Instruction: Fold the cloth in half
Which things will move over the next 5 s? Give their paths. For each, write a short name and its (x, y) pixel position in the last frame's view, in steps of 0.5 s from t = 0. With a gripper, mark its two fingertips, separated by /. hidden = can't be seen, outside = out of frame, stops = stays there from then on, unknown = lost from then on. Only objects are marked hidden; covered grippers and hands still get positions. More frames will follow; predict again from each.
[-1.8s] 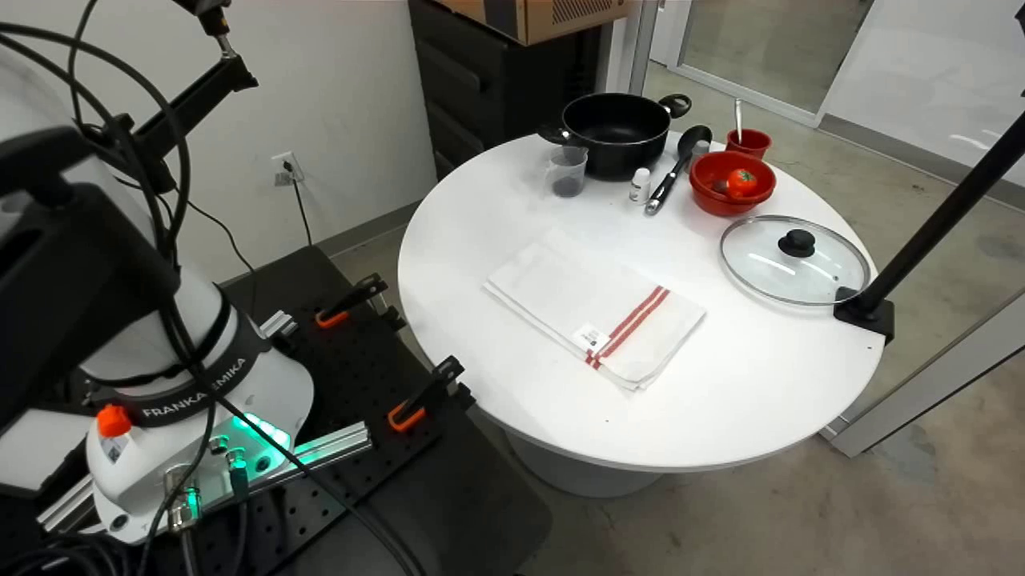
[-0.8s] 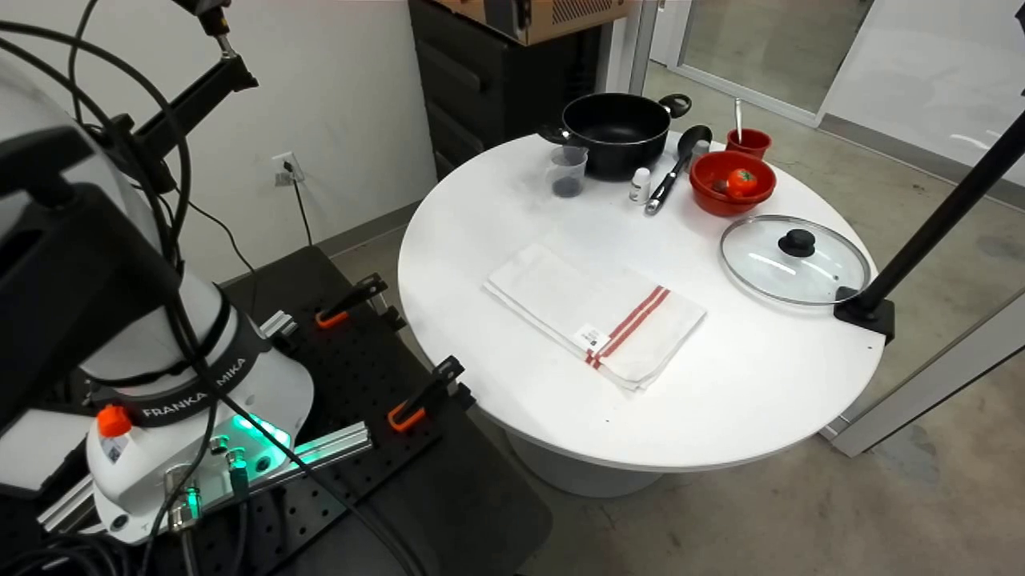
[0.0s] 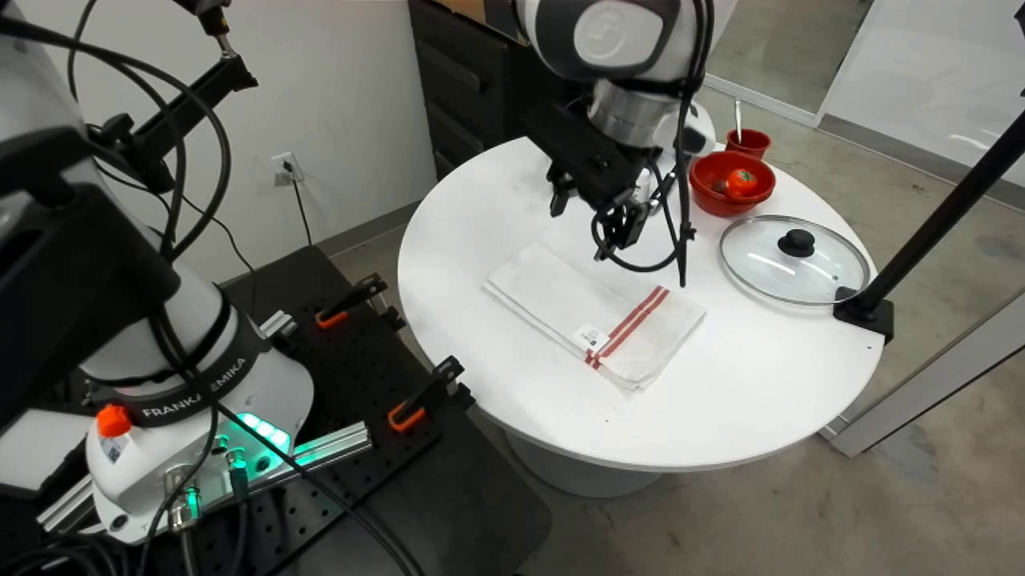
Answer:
gripper: (601, 259)/(560, 219) (630, 335)/(588, 296) (673, 357)/(626, 316) (665, 371)/(616, 332) (677, 368)/(624, 344) (670, 345)/(624, 313) (668, 348)/(623, 316) (671, 354)/(626, 322) (689, 354)/(645, 320) (684, 361)/(643, 326) (664, 356)/(640, 334)

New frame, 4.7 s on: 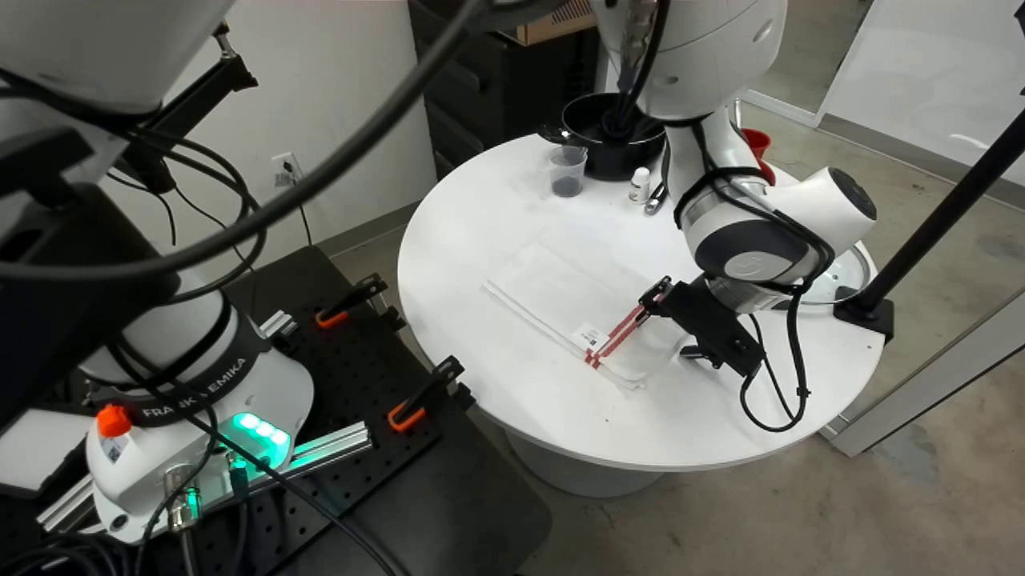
white cloth with red stripes: (594, 307) (594, 307) (599, 309) (624, 316) (663, 326) (662, 324) (634, 314) (601, 305) (609, 291) (629, 277) (633, 281)
gripper: (678, 362)/(639, 329) (660, 349)/(643, 334) (656, 341)/(652, 337) (676, 339)/(672, 336) (738, 346)/(734, 342) (738, 341)/(734, 337) (662, 320)/(658, 317) (635, 312)/(630, 310) (659, 274)/(654, 272) (690, 239)/(685, 237) (689, 236)/(684, 234)

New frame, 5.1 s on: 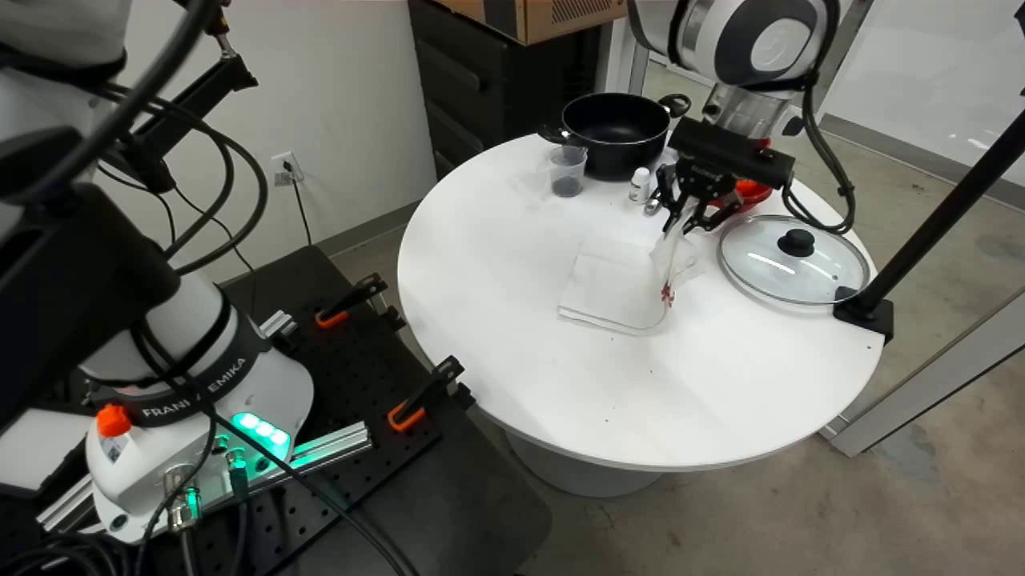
white cloth with red stripes: (631, 283) (611, 289) (607, 295) (604, 300) (604, 301) (604, 301) (604, 301) (604, 301) stops
gripper: (675, 242)/(670, 240) (602, 273)/(597, 272) (588, 289)/(561, 282) (601, 286)/(552, 273) (592, 276)/(568, 268) (600, 267)/(583, 260) (622, 276)/(579, 257) (614, 287)/(580, 272) (603, 284)/(596, 281) (605, 275)/(603, 274) (624, 251)/(622, 250)

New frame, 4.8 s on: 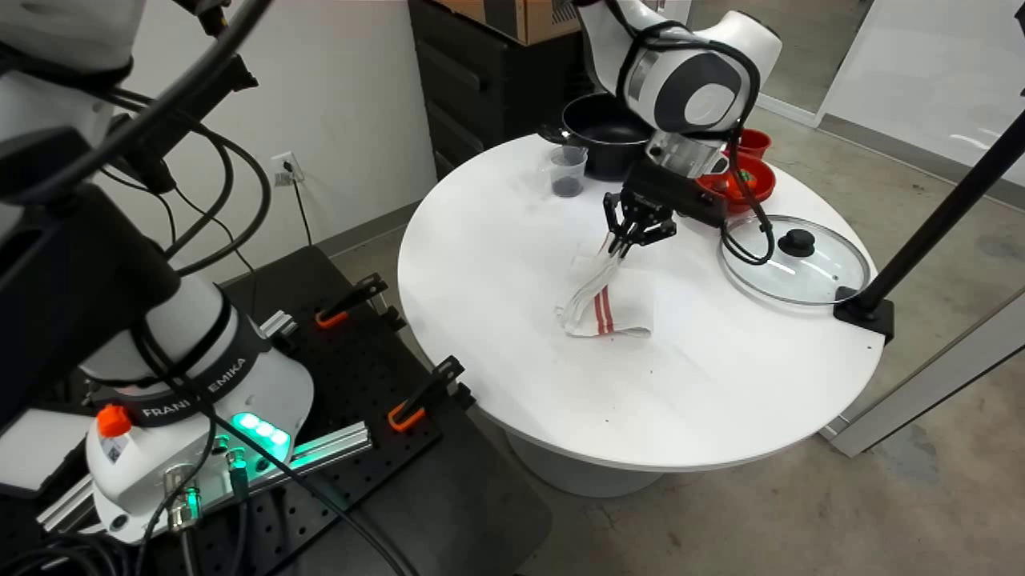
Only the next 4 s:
gripper: (616, 260)/(614, 259) (625, 248)/(623, 247) (593, 243)/(591, 242) (582, 241)/(566, 231) (596, 251)/(558, 227) (616, 312)/(572, 284) (633, 318)/(589, 288) (641, 262)/(590, 243) (633, 213)/(582, 196)

